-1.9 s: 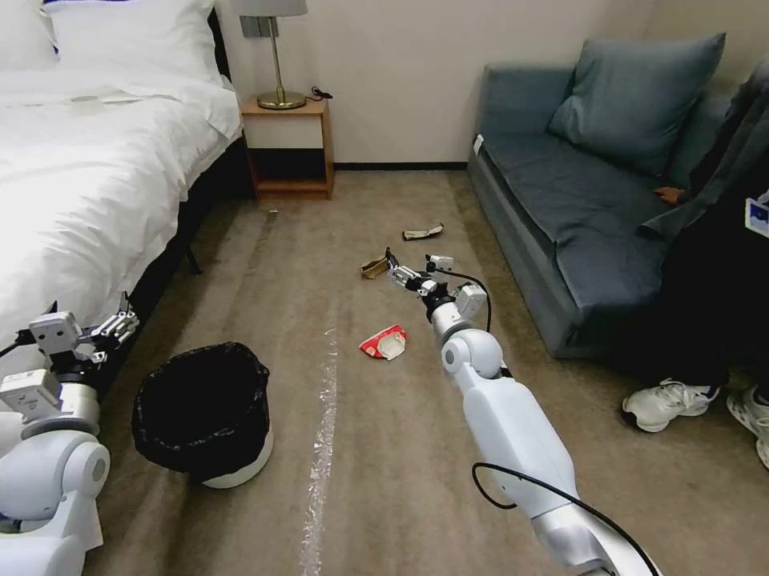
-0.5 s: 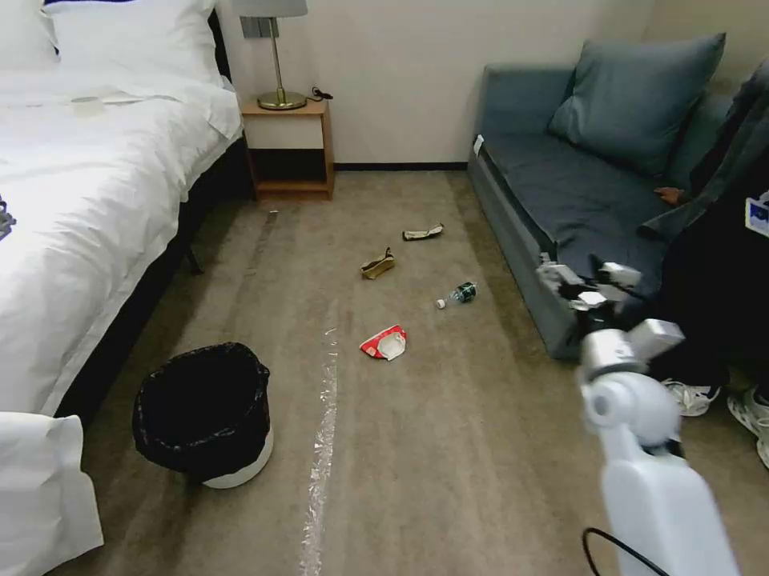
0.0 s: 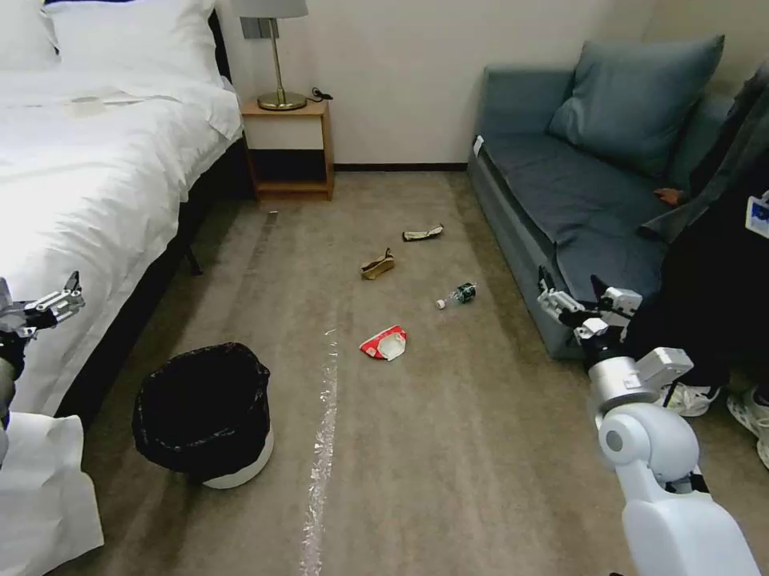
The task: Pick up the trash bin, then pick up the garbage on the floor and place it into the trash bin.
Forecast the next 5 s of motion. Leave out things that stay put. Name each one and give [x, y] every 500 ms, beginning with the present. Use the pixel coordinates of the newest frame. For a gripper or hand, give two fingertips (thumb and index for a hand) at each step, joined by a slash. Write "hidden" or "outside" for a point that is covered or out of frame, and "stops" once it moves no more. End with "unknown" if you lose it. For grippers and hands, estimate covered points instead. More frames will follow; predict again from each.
trash bin with black liner: [203, 415] [203, 415] [203, 415] [203, 415] [203, 415] [203, 415] [211, 412] [216, 414] [218, 393] [220, 367] [222, 340]
human hand on the left: [662, 198]/[655, 191] [662, 198]/[655, 191] [662, 198]/[655, 191] [663, 198]/[656, 191] [663, 198]/[656, 191] [663, 198]/[656, 191] [673, 200]/[665, 193] [673, 200]/[666, 193] [672, 204]/[666, 196] [671, 208]/[667, 200] [669, 212]/[668, 203]
robot's left gripper: outside/[80, 282] [45, 316]/[115, 308] [27, 355]/[100, 345] [68, 386]/[131, 373] [126, 380]/[179, 370] [139, 390]/[189, 381] [165, 391]/[202, 385] [169, 396]/[191, 393] [174, 401]/[185, 400] [186, 355]/[187, 355] [177, 317]/[178, 317]
robot's right gripper: [590, 280]/[540, 272] [583, 281]/[533, 278] [567, 280]/[518, 279] [528, 283]/[482, 284] [525, 284]/[479, 282] [528, 278]/[484, 275] [533, 279]/[489, 276] [539, 277]/[494, 273] [546, 277]/[500, 272] [563, 276]/[517, 272] [566, 282]/[522, 277]

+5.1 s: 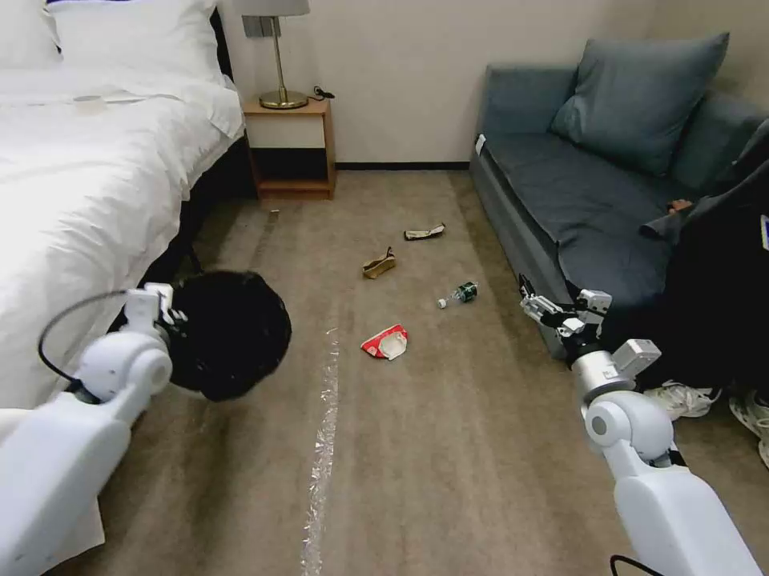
trash bin with black liner: [222, 335] [200, 307] [181, 288] [178, 282] [187, 287] [193, 289] [196, 299] [199, 308] [202, 311] stops
crushed red and white paper cup: [386, 343] [386, 343] [386, 343] [386, 343] [386, 343] [386, 343] [386, 345] [386, 351] [386, 358] [386, 365] [387, 381]
clear plastic bottle with green label: [459, 295] [459, 295] [459, 295] [459, 295] [459, 295] [459, 295] [460, 297] [462, 301] [462, 307] [463, 313] [466, 325]
human hand on the left: [669, 212]/[668, 204] [669, 213]/[666, 203] [669, 215]/[664, 204] [668, 215]/[664, 204] [669, 215]/[664, 204] [669, 214]/[664, 204] [670, 215]/[666, 205] [674, 217]/[670, 208] [679, 221]/[674, 211] [684, 224]/[678, 215] [696, 234]/[690, 224]
human hand on the right: outside outside [738, 298]/[739, 316] [725, 301]/[726, 318] [734, 278]/[728, 295] [738, 274]/[732, 288] [749, 281]/[746, 295] [759, 292]/[762, 306] outside outside outside
robot's left gripper: [166, 302]/[167, 302] [119, 254]/[120, 254] [121, 241]/[122, 242] [131, 242]/[132, 243] [140, 248]/[140, 249] [145, 253]/[145, 253] [150, 264]/[151, 265] [151, 278]/[152, 278] [162, 284]/[163, 284] stops
robot's right gripper: [568, 283]/[523, 278] [535, 311]/[494, 313] [512, 327]/[473, 328] [522, 321]/[482, 322] [514, 319]/[475, 320] [509, 317]/[470, 317] [507, 315]/[469, 315] [502, 315]/[464, 316] [503, 314]/[466, 315] [497, 315]/[461, 316] [493, 315]/[457, 315]

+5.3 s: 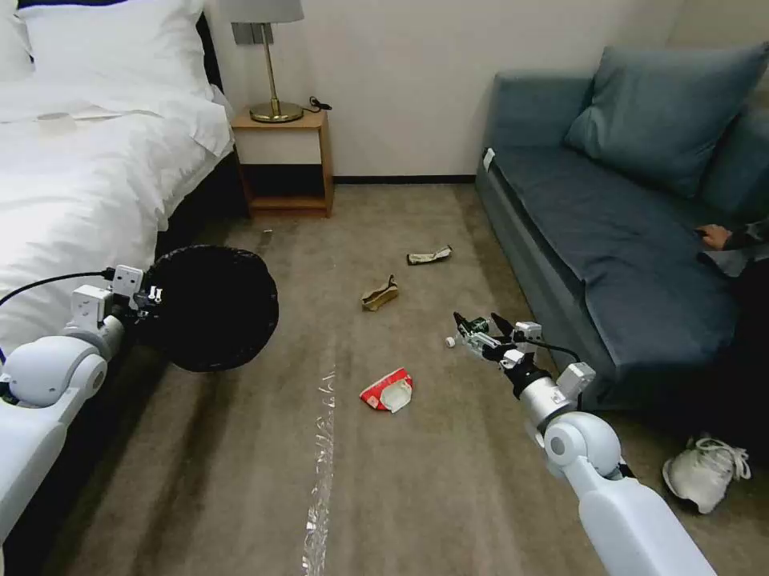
trash bin with black liner: [208, 308] [206, 309] [205, 310] [203, 311] [201, 311] [201, 313] [212, 317] [232, 334] [248, 350] [251, 353] [257, 355]
crushed red and white paper cup: [388, 391] [390, 413] [391, 434] [393, 455] [393, 476] [394, 486] stops
clear plastic bottle with green label: [469, 332] [474, 349] [478, 365] [483, 381] [487, 396] [492, 402] stops
human hand on the left: [704, 240]/[697, 229] [724, 286]/[725, 290] [744, 329]/[751, 341] [755, 352]/[767, 364] outside outside outside outside outside outside outside
robot's left gripper: [163, 278]/[163, 278] [162, 279]/[162, 279] [157, 280]/[157, 281] [155, 281]/[156, 281] [153, 281]/[154, 281] [153, 282]/[153, 282] [165, 288]/[166, 288] [202, 315]/[203, 316] [203, 322]/[204, 322] [204, 322]/[205, 322] [217, 325]/[217, 326]
robot's right gripper: [492, 316]/[457, 316] [489, 318]/[453, 318] [486, 322]/[450, 322] [486, 324]/[450, 325] [482, 325]/[446, 326] [471, 356]/[435, 364] [442, 428]/[410, 449] [424, 464]/[394, 487] [390, 460]/[360, 481] [409, 451]/[378, 472] [423, 468]/[391, 487]

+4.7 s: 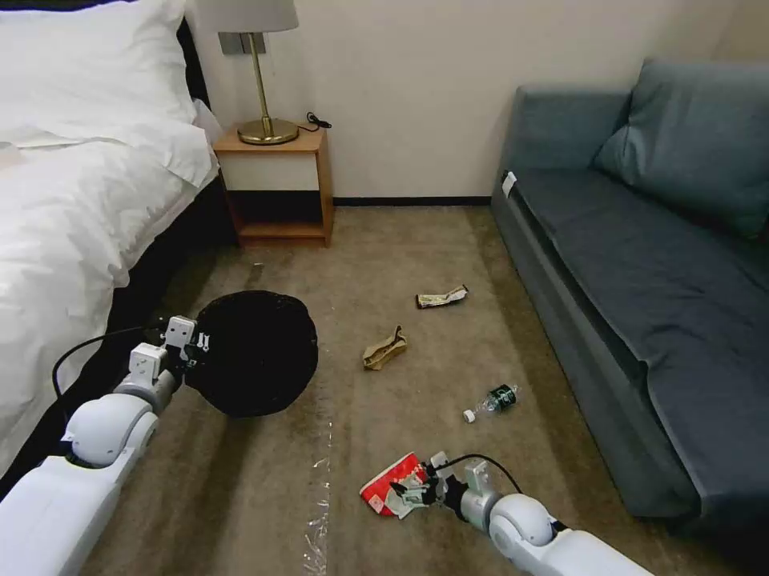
trash bin with black liner: [252, 354] [260, 356] [263, 359] [262, 360] [260, 361] [260, 362] [275, 359] [291, 354] [295, 353] [291, 353] [287, 351]
crushed red and white paper cup: [394, 487] [394, 487] [394, 487] [389, 482] [383, 476] [385, 472] [361, 405] [334, 334] [309, 325] [286, 356] [281, 356]
robot's left gripper: [208, 322]/[209, 322] [217, 326]/[218, 326] [221, 328]/[222, 328] [219, 329]/[220, 329] [217, 330]/[218, 330] [218, 333]/[219, 333] [234, 331]/[235, 331] [258, 327]/[259, 327] [253, 324]/[254, 324] stops
robot's right gripper: [422, 463]/[390, 483] [419, 469]/[387, 488] [427, 477]/[395, 496] [408, 487]/[379, 505] [391, 489]/[378, 496] [389, 490]/[389, 490] [396, 409]/[396, 409] [354, 333]/[354, 333] [300, 356]/[298, 357] [302, 351]/[279, 363] [392, 323]/[357, 333]

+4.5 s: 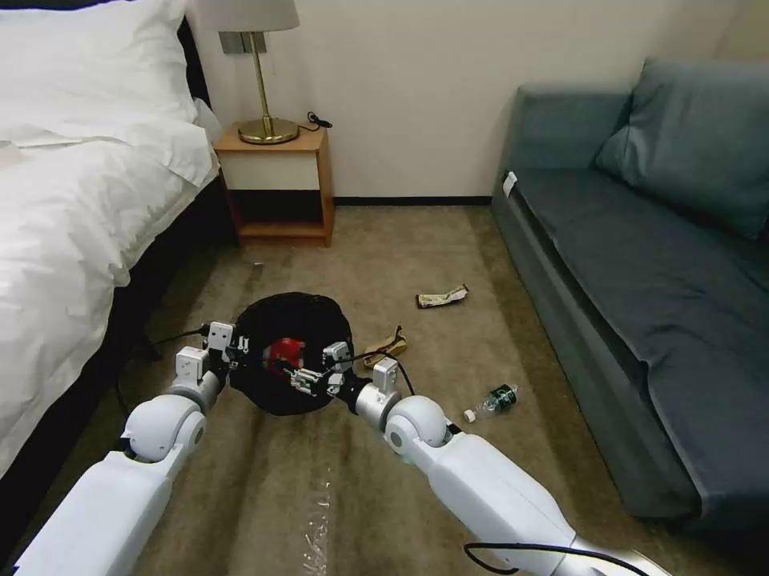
crushed red and white paper cup: [286, 356] [281, 356] [277, 356] [277, 356] [276, 358] [273, 359] [271, 360] [278, 361] [280, 362] stops
clear plastic bottle with green label: [493, 403] [493, 403] [493, 403] [493, 403] [493, 403] [493, 403] [493, 403] [497, 407] [500, 407] [490, 390] [431, 333]
robot's right gripper: [302, 351]/[279, 363] [392, 323]/[357, 333] [426, 322]/[392, 328] [479, 329]/[445, 327] [510, 362]/[475, 358] [531, 385]/[493, 380] [521, 399]/[484, 391] [520, 409]/[484, 400] [510, 407]/[491, 402] [497, 389]/[488, 387] [424, 320]/[416, 320]

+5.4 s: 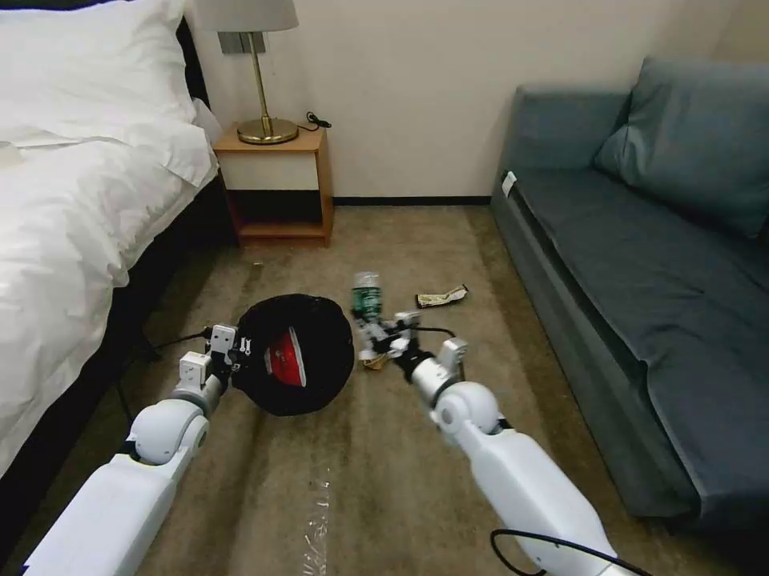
trash bin with black liner: [293, 354] [294, 355] [294, 353] [283, 348] [262, 338] [249, 334] stops
crushed red and white paper cup: [286, 359] [288, 360] [288, 359] [278, 354] [260, 344] [248, 340] stops
clear plastic bottle with green label: [368, 314] [305, 331] [293, 354] [263, 356] [233, 345] [219, 341] stops
robot's left gripper: [251, 327]/[252, 327] [252, 328]/[253, 328] [251, 327]/[252, 327] [242, 325]/[243, 326] [216, 318]/[217, 319] [198, 311]/[199, 311] stops
robot's right gripper: [353, 314]/[345, 315] [304, 326]/[294, 329] [316, 327]/[287, 337] [333, 309]/[295, 320] [414, 303]/[377, 304] [473, 342]/[437, 336] [488, 368]/[452, 363] [485, 368]/[450, 363] [478, 369]/[443, 364] stops

